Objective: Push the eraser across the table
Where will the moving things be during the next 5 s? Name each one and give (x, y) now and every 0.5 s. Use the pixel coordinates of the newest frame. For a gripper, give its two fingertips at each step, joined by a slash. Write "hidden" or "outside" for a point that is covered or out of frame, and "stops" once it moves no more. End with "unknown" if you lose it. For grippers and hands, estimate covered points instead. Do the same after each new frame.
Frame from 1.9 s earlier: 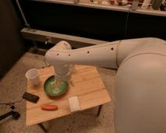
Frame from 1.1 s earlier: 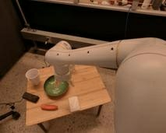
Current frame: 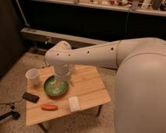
robot's right gripper: (58, 87)/(74, 86) (58, 87)/(74, 86) (58, 87)/(74, 86) (57, 88)/(73, 85) (57, 88)/(70, 84) (55, 82)/(56, 81) (48, 81)/(49, 80) (44, 82)/(45, 81) (45, 87)/(46, 86) (45, 88)/(46, 88) (45, 88)/(46, 87)

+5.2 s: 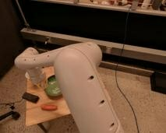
black eraser: (31, 98) (31, 98) (31, 98) (31, 98) (31, 98) (30, 98) (30, 98) (28, 98) hidden hidden (27, 97)
robot's right gripper: (44, 89)/(45, 88) (42, 92)/(43, 91) (43, 95)/(44, 95) (44, 101)/(45, 100) (40, 103)/(41, 102) (41, 101)/(41, 100) (33, 100)/(34, 99) (32, 98)/(33, 97) (33, 93)/(34, 92) (36, 93)/(37, 92) (37, 96)/(38, 95)

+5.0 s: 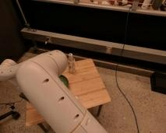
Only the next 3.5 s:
black eraser: (27, 97) (27, 97) (27, 97) hidden hidden hidden (16, 126) (8, 126)
robot's right gripper: (37, 96)/(38, 95) (40, 100)/(41, 99) (40, 101)/(41, 100) (37, 102)/(37, 101) (32, 101)/(33, 100) (20, 100)/(21, 99) (24, 95)/(25, 94) (28, 86)/(29, 85)

